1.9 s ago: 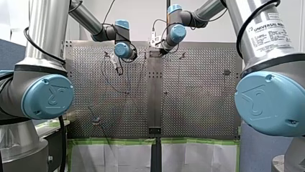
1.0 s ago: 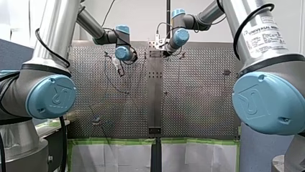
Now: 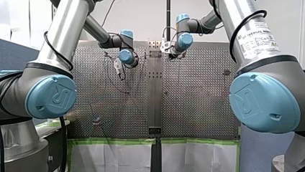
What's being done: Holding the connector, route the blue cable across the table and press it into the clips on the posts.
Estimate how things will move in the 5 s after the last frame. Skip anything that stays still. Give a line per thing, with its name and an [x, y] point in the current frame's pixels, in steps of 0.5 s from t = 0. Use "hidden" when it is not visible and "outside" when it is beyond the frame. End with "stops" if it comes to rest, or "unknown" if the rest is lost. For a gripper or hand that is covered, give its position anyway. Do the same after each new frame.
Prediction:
robot's left gripper: [136, 62] [136, 66] [137, 63] [140, 51] [147, 43] [155, 46] [158, 50] [156, 52] [156, 52] [157, 51] [158, 59]

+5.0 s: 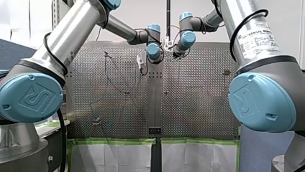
robot's left gripper: [158, 59] [157, 58] [154, 63] [155, 57] [152, 62] [153, 69] [153, 81] [151, 93] [150, 98] [153, 98] [157, 96]
robot's right gripper: [175, 54] [175, 54] [173, 56] [173, 58] [174, 66] [176, 73] [177, 78] [177, 82] [177, 88] [178, 91] [180, 90]

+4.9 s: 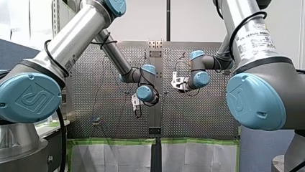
robot's left gripper: [156, 98] [158, 93] [159, 94] [156, 91] [156, 91] [157, 93] [162, 91] [170, 87] [178, 91] [178, 86] [181, 87]
robot's right gripper: [180, 89] [181, 92] [184, 93] [188, 91] [190, 92] [191, 92] [194, 92] [198, 92] stops

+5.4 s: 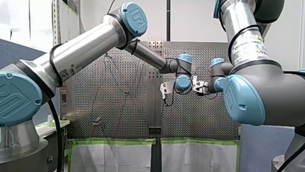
blue cable with connector: [128, 85] [128, 85] [128, 85] [129, 85] [129, 85] [130, 85] [132, 84] [134, 82] [135, 81] stops
robot's left gripper: [181, 87] [180, 90] [178, 89] [176, 96] [178, 93] [176, 90] [176, 82] [173, 76] [174, 59] [173, 57] [178, 57]
robot's right gripper: [198, 92] [198, 92] [197, 92] [197, 92] [196, 92] [195, 91] [195, 79] [193, 64] [193, 53] [194, 51] [196, 53]

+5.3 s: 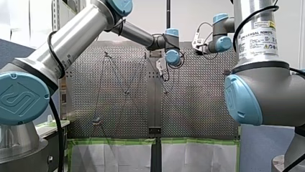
robot's left gripper: [178, 61] [178, 58] [180, 60] [179, 58] [178, 56] [175, 57] [175, 62] [176, 65] [179, 58] [177, 50] [171, 42]

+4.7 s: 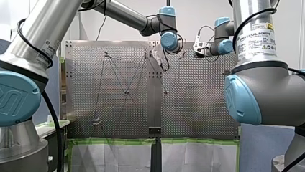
robot's left gripper: [176, 46] [171, 49] [173, 74] [165, 94] [154, 100] [149, 105] stops

